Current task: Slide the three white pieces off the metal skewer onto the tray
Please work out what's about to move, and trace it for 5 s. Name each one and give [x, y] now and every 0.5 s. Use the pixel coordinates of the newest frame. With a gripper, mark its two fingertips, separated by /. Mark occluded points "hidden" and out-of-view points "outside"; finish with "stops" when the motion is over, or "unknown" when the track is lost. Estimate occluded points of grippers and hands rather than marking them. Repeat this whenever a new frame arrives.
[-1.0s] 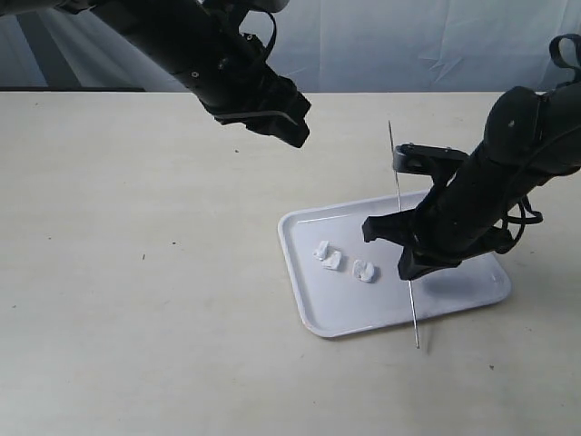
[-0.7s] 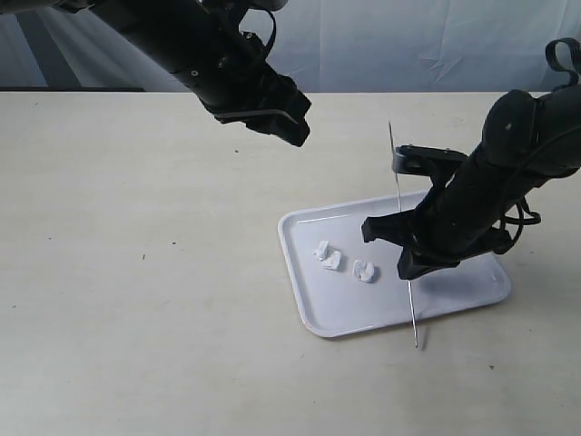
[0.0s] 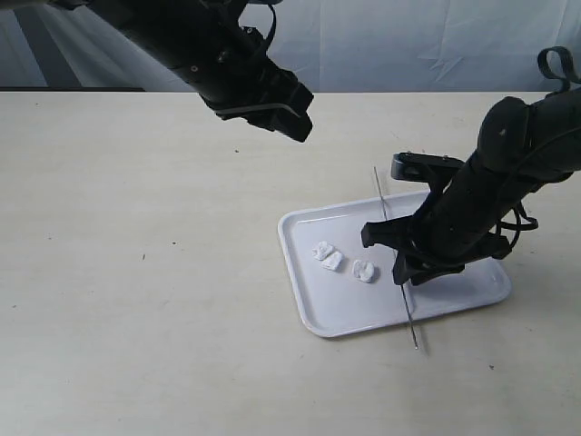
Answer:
robot's left gripper: [282, 124]/[313, 134] [224, 94]/[252, 108] [64, 198]/[81, 208] [35, 243]/[49, 250] outside outside outside outside outside stops
robot's right gripper: [398, 281]/[415, 282] [411, 232]/[411, 232] [450, 226]/[450, 226] [473, 251]/[473, 251] [534, 206]/[534, 206] outside outside outside outside outside outside

